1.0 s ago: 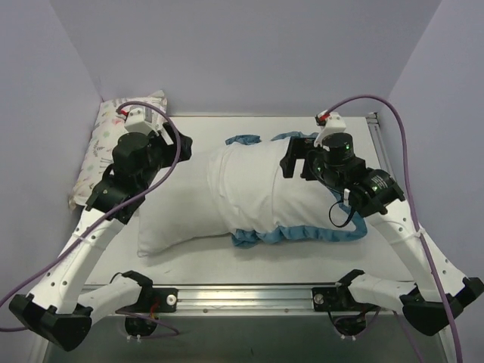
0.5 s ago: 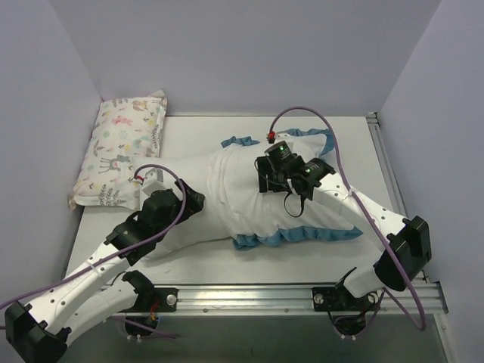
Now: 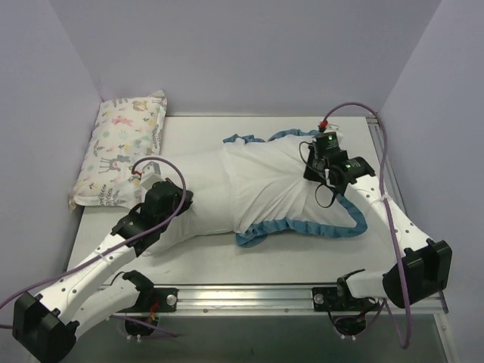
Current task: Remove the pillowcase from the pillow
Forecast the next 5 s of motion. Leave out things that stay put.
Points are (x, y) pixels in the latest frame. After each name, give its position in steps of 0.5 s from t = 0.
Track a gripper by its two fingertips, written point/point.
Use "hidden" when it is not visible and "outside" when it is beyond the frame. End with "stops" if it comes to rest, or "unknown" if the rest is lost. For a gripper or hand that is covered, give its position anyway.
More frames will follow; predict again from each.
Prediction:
plain white pillow: (228, 192) (228, 192) (227, 191) (222, 187) (247, 207) (233, 210) (230, 213) (221, 219) (220, 223) (230, 225) (224, 221)
white pillowcase with blue trim: (290, 188) (295, 188) (295, 188) (308, 186) (319, 175) (307, 180) (299, 179) (295, 176) (295, 182) (312, 203) (306, 205)
robot's left gripper: (189, 193)/(189, 193) (182, 191)/(182, 191) (187, 182)/(187, 182) (171, 159)/(171, 159) (138, 142)/(138, 142) (236, 180)/(260, 190) (252, 197)/(252, 197) (244, 207)/(244, 207) (248, 215)/(248, 215) (253, 231)/(253, 231) (226, 214)/(226, 214)
robot's right gripper: (307, 172)/(309, 173) (307, 169)/(328, 175) (278, 203)/(304, 201) (329, 182)/(331, 183) (346, 185)/(348, 186) (308, 199)/(310, 200) (302, 197)/(304, 197) (289, 164)/(318, 165) (266, 161)/(284, 157) (323, 157)/(324, 158) (316, 149)/(332, 156)

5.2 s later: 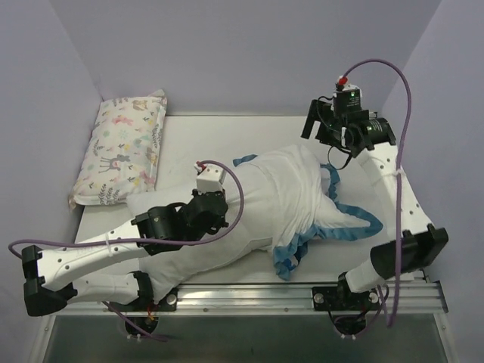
plain white pillow: (222, 219) (218, 216) (219, 219) (224, 228) (222, 222) (212, 202) (183, 176) (238, 172) (219, 204) stops
white pillowcase with blue trim: (305, 206) (301, 197) (303, 191) (313, 174) (327, 165) (338, 160) (339, 169) (326, 176) (324, 183) stops
robot's left gripper: (226, 206)/(226, 206) (228, 192)/(228, 192) (229, 192)/(229, 192) (219, 192)/(219, 192) (206, 192)/(206, 192) (190, 165)/(190, 165) (185, 142)/(185, 142) (226, 133)/(226, 133) (225, 172)/(243, 174) (197, 170)/(224, 173) (188, 199)/(215, 204)
robot's right gripper: (304, 134)/(331, 141) (286, 209)/(315, 207) (302, 210)/(306, 210) (330, 174)/(334, 176) (363, 155)/(367, 158) (372, 150)/(375, 154) (371, 156)/(374, 159) (351, 168)/(355, 171) (320, 179)/(346, 192) (301, 193)/(329, 196) (297, 207)/(324, 209)

